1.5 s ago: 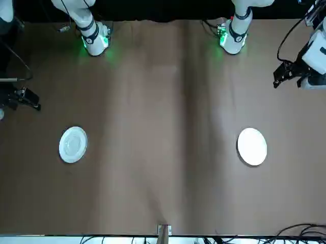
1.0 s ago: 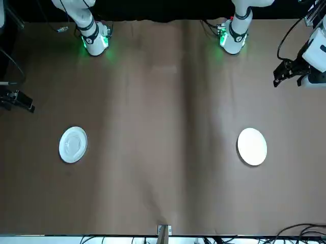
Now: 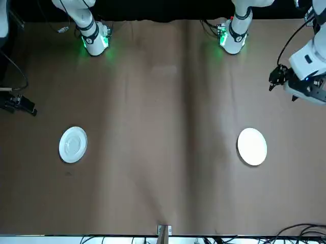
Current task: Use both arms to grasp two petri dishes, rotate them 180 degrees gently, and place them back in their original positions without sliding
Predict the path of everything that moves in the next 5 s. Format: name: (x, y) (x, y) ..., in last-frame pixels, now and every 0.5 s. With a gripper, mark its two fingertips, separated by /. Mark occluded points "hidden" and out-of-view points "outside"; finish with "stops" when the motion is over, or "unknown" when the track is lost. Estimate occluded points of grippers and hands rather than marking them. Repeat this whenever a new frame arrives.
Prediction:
left gripper: (35, 116)/(37, 111) (36, 118)/(38, 113) (38, 119)/(39, 114) (38, 120)/(40, 115) (39, 121)/(40, 116) (43, 132)/(44, 127) (39, 146)/(43, 140) (44, 152)/(45, 139) (50, 152)/(48, 132) (55, 151)/(54, 130) (63, 151)/(63, 131)
right gripper: (270, 91)/(293, 101) (266, 98)/(285, 113) (262, 105)/(276, 125) (258, 112)/(269, 134) (254, 120)/(262, 141) (251, 127)/(257, 146) (249, 129)/(254, 147) (249, 133)/(253, 145) (249, 136)/(251, 144) stops

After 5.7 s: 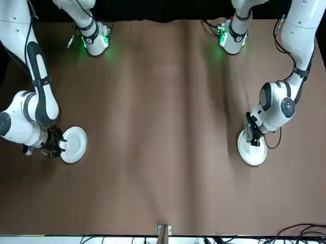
clear petri dish: (73, 144) (73, 144) (73, 144) (73, 144) (73, 144) (73, 144) (71, 144) (65, 144) (58, 144) (52, 145) (47, 145)
left gripper: (65, 150)/(66, 141) (66, 155)/(67, 148) (68, 155)/(69, 149) (70, 155)/(71, 149) (71, 155)/(72, 149) (72, 154)/(73, 150) (71, 154)/(71, 152) (66, 155)/(66, 152) (61, 155)/(61, 152) (57, 154)/(58, 151) (53, 154)/(54, 150)
right gripper: (247, 137)/(249, 143) (247, 137)/(249, 143) (247, 137)/(249, 143) (248, 137)/(250, 143) (249, 136)/(252, 142) (249, 136)/(253, 141) (246, 136)/(249, 140) (244, 145)/(247, 149) (247, 154)/(250, 158) (250, 157)/(253, 160) (253, 160)/(257, 163)

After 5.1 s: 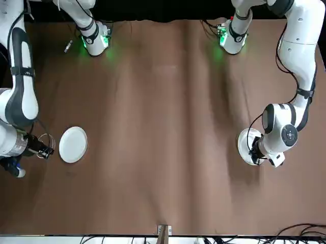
clear petri dish: (46, 145) (47, 146) (51, 146) (57, 147) (61, 147) (63, 148) (63, 150) (65, 150) (67, 149) (68, 148) (70, 148)
left gripper: (52, 154)/(53, 150) (55, 152)/(57, 149) (60, 148)/(61, 145) (65, 142)/(65, 139) (67, 139)/(66, 136) (67, 138)/(65, 136) (66, 140)/(63, 138) (67, 139)/(65, 137) (69, 139)/(66, 137) (70, 138)/(66, 137) (72, 138)/(67, 135)
right gripper: (253, 160)/(257, 164) (252, 163)/(257, 166) (250, 163)/(254, 167) (247, 158)/(251, 163) (246, 146)/(249, 151) (248, 137)/(251, 142) (254, 131)/(260, 136) (263, 122)/(279, 124) (272, 110)/(296, 110) (278, 94)/(302, 95) (274, 88)/(297, 89)

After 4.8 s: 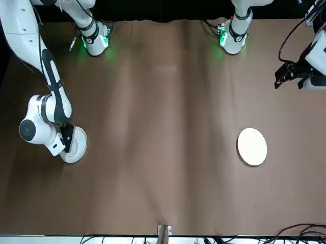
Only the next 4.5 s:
left gripper: (71, 138)/(68, 136) (70, 138)/(65, 134) (61, 137)/(56, 130) (61, 144)/(59, 138) (57, 139)/(58, 134) (48, 122)/(50, 117) (42, 106)/(44, 101) (41, 98)/(43, 92) (38, 97)/(40, 91) (32, 99)/(34, 93)
right gripper: (276, 88)/(299, 89) (271, 89)/(293, 89) (269, 91)/(291, 91) (268, 90)/(290, 91) (267, 89)/(290, 89) stops

